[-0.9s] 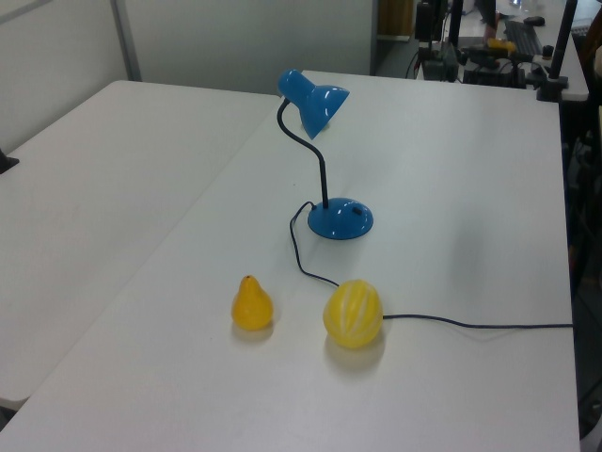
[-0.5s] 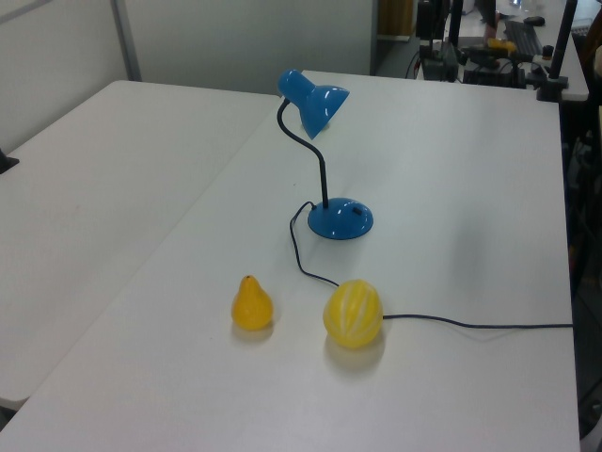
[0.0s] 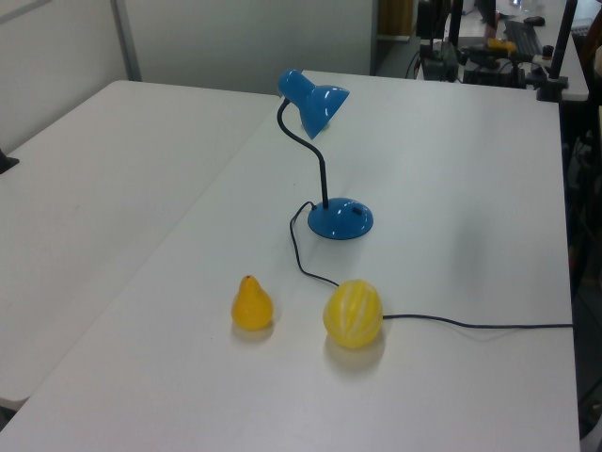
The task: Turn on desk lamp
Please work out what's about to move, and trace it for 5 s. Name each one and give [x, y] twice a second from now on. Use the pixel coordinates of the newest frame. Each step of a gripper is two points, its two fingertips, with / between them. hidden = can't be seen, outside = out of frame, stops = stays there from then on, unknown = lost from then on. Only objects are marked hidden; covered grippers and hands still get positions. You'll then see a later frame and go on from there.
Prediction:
black robot gripper: [424, 59]/[425, 55] [424, 59]/[425, 55] [426, 59]/[427, 55] [431, 57]/[432, 52] [418, 81]/[419, 77] [400, 139]/[401, 135] [377, 171]/[378, 167] [360, 194]/[361, 191] [354, 204]/[355, 201] [352, 208]/[353, 205] [351, 210]/[352, 207]

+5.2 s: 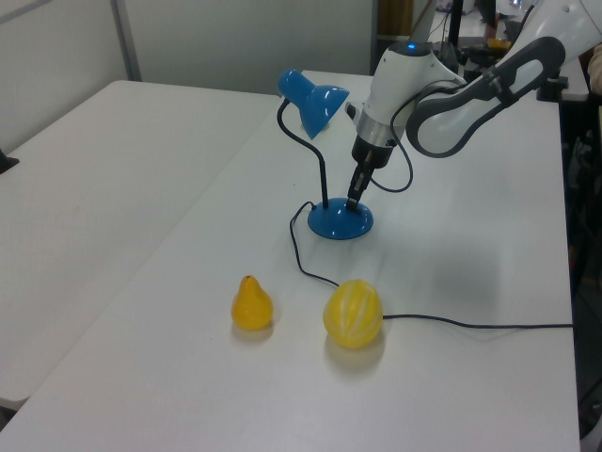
black robot gripper: [351, 210]/[352, 207] [349, 210]/[350, 207] [348, 210]/[349, 207] [352, 210]/[353, 207] [353, 212]/[354, 209] [352, 213]/[353, 210] [363, 206]/[364, 203] [396, 182]/[397, 179] [420, 125]/[421, 121] [421, 88]/[422, 84] [427, 80]/[428, 76]

